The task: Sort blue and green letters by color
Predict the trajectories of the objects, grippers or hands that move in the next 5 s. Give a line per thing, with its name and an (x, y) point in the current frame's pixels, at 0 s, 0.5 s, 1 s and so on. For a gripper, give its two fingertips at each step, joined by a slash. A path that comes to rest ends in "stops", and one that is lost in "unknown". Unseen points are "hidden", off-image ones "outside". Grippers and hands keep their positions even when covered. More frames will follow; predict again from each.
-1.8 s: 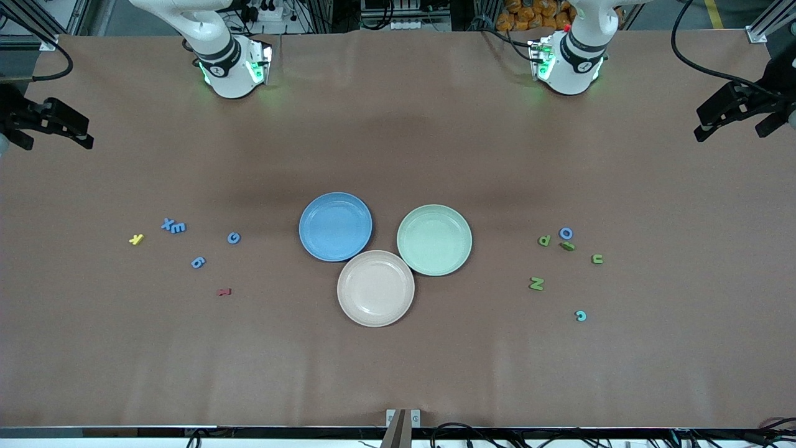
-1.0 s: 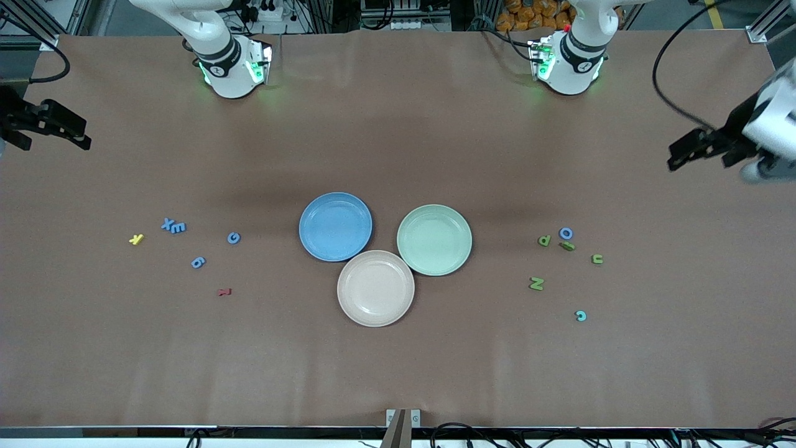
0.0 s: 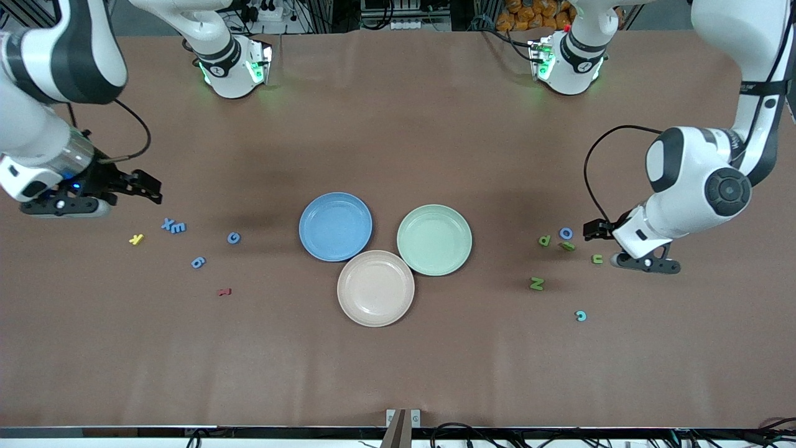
robot's left gripper: (588, 238)/(624, 243) (578, 242)/(611, 257) (569, 239)/(597, 254) (566, 240)/(591, 253) (564, 242)/(588, 254) (563, 243)/(583, 253) (564, 246)/(575, 252) (559, 256)/(571, 261) (487, 245)/(500, 247) (451, 244)/(464, 244) (455, 248)/(481, 246)
robot's right gripper: (118, 201)/(159, 200) (179, 204)/(213, 206) (203, 216)/(233, 222) (214, 225)/(243, 232) (221, 228)/(249, 236) (221, 231)/(248, 239) (230, 237)/(242, 240) (232, 235)/(242, 238) (261, 231)/(272, 234) (327, 212)/(337, 217) (342, 206)/(352, 211)

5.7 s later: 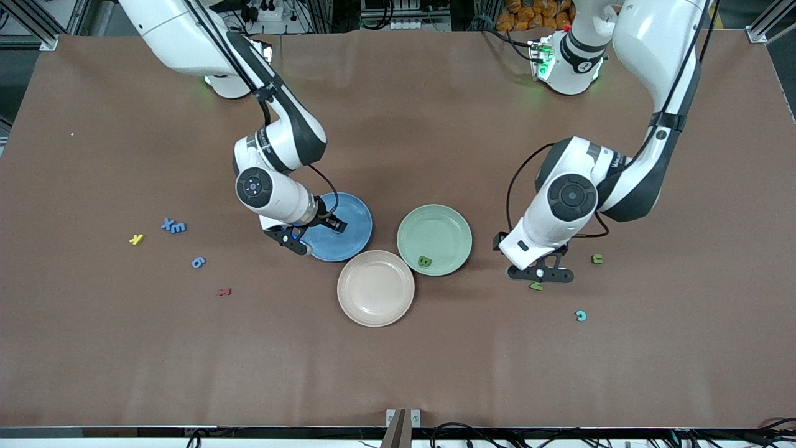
green letter N: (536, 284) hidden hidden hidden hidden hidden hidden hidden hidden hidden (425, 248)
robot's left gripper: (504, 252)/(541, 254) (522, 262)/(558, 268) (526, 272)/(557, 277) (528, 277)/(554, 282) (527, 279)/(550, 283) (528, 282)/(548, 285) (532, 283)/(546, 285) (529, 286)/(541, 288) (486, 277)/(499, 278) (435, 251)/(448, 251) (427, 248)/(451, 245)
robot's right gripper: (323, 215)/(341, 225) (253, 236)/(283, 244) (186, 247)/(218, 246) (172, 245)/(204, 240) (161, 235)/(191, 229) (168, 229)/(197, 222) (166, 227)/(196, 221) (164, 234)/(194, 226) (166, 231)/(195, 223) (169, 230)/(182, 225) (171, 234)/(184, 229)

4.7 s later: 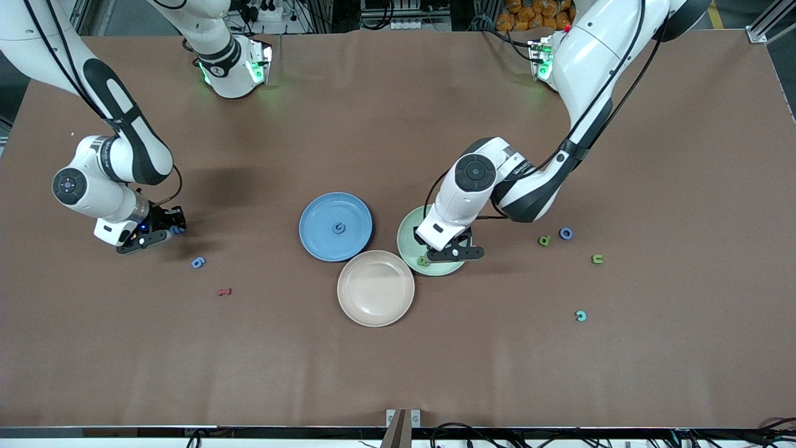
blue letter E: (177, 230) (190, 242) (229, 250) (291, 241) (334, 227) (337, 229) stops
robot's left gripper: (428, 246)/(441, 245) (435, 247)/(468, 243) (479, 249)/(516, 248) (531, 237)/(568, 238) (530, 234)/(563, 241) (537, 235)/(566, 247) (530, 233)/(557, 245) (529, 232)/(553, 244) (530, 234)/(551, 244) (532, 237)/(548, 245) (536, 241)/(545, 245)
robot's right gripper: (170, 230)/(183, 225) (178, 243)/(192, 238) (214, 257)/(228, 253) (286, 239)/(300, 238) (312, 221)/(337, 223) (273, 237)/(305, 237) (194, 264)/(226, 254) (182, 280)/(212, 264) (186, 277)/(214, 261) (187, 271)/(215, 254) (183, 270)/(212, 254)

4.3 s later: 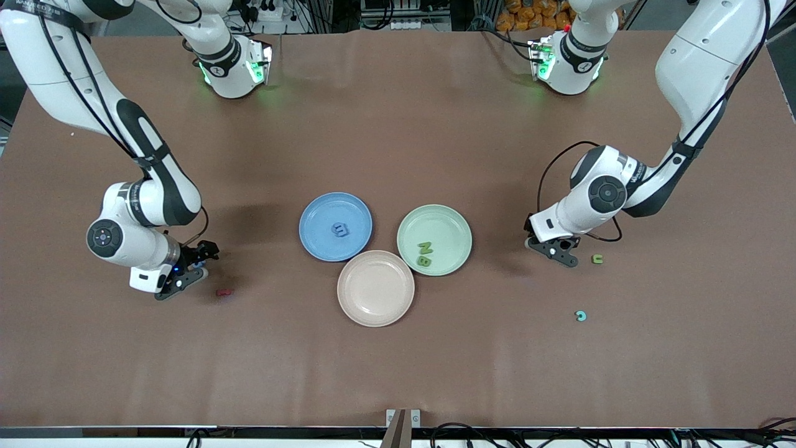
blue lowercase letter g: (198, 263) hidden hidden hidden hidden hidden hidden hidden hidden (328, 243) (328, 243)
robot's left gripper: (530, 235)/(548, 244) (536, 240)/(545, 244) (528, 249)/(537, 251) (475, 244)/(485, 246) (451, 242)/(462, 242) (438, 240)/(471, 236) (527, 253)/(567, 253) (611, 255)/(651, 265) (608, 253)/(642, 262) (591, 259)/(624, 258) (588, 259)/(617, 258)
robot's right gripper: (187, 274)/(215, 257) (186, 269)/(214, 253) (184, 272)/(213, 256) (185, 271)/(213, 255) (192, 267)/(203, 261) (199, 263)/(211, 257) (248, 255)/(260, 251) (304, 230)/(317, 229) (305, 227)/(331, 226) (268, 237)/(301, 234) (226, 231)/(259, 224)

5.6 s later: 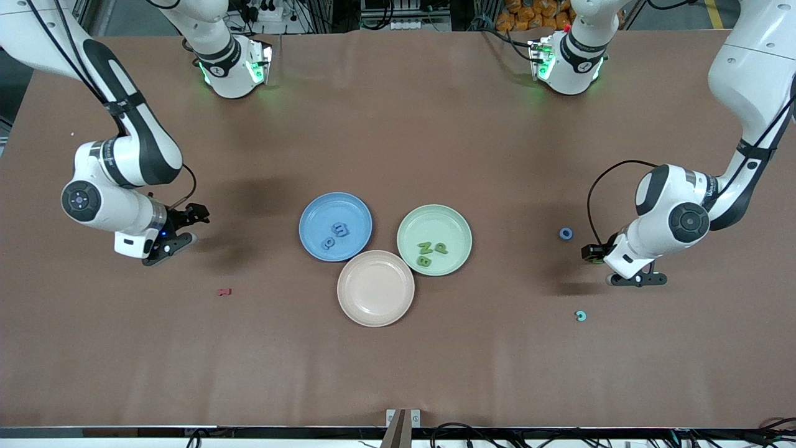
blue letter X: hidden hidden hidden (169, 219) (169, 219) (170, 221) (170, 221) (166, 226) (175, 237) hidden hidden
green letter U: (597, 259) hidden hidden hidden hidden hidden hidden (442, 264) stops
robot's left gripper: (587, 258)/(613, 257) (590, 258)/(613, 258) (591, 260)/(606, 259) (593, 263)/(602, 263) (549, 269)/(559, 268) (475, 250)/(485, 249) (445, 249)/(455, 248) (434, 252)/(466, 247) (501, 271)/(543, 262) (588, 269)/(637, 262) (634, 238)/(686, 229)
robot's right gripper: (177, 237)/(206, 220) (163, 235)/(187, 212) (156, 233)/(178, 208) (153, 233)/(174, 208) (157, 233)/(177, 208) (156, 234)/(176, 209) (159, 233)/(175, 214) (160, 230)/(168, 221) (166, 243)/(174, 233) (196, 254)/(205, 245) (258, 244)/(268, 236)

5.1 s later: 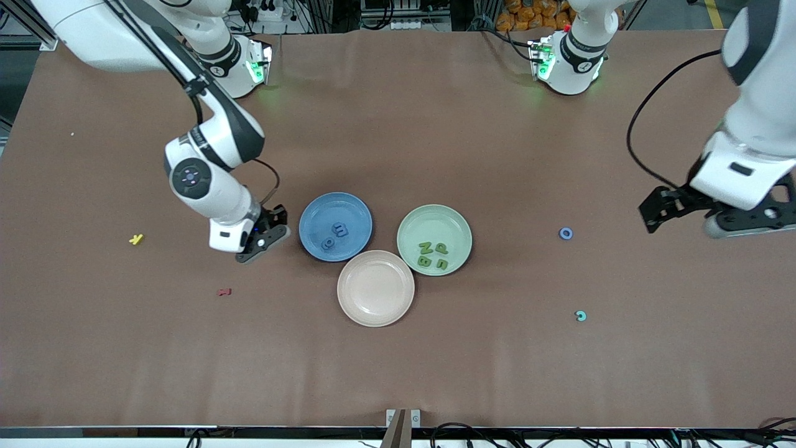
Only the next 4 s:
robot's left gripper: (648, 231)/(703, 224) (687, 205)/(738, 200) (669, 198)/(720, 195) (668, 185)/(720, 183) (662, 184)/(714, 182) (659, 184)/(711, 182) (660, 183)/(712, 182) (668, 183)/(721, 180) (673, 181)/(726, 178)
robot's right gripper: (269, 240)/(280, 233) (302, 225)/(318, 217) (285, 230)/(316, 216) (256, 241)/(290, 229) (202, 232)/(240, 226) (121, 214)/(165, 208) (68, 183)/(117, 178) (20, 149)/(75, 146) (17, 148)/(72, 146)

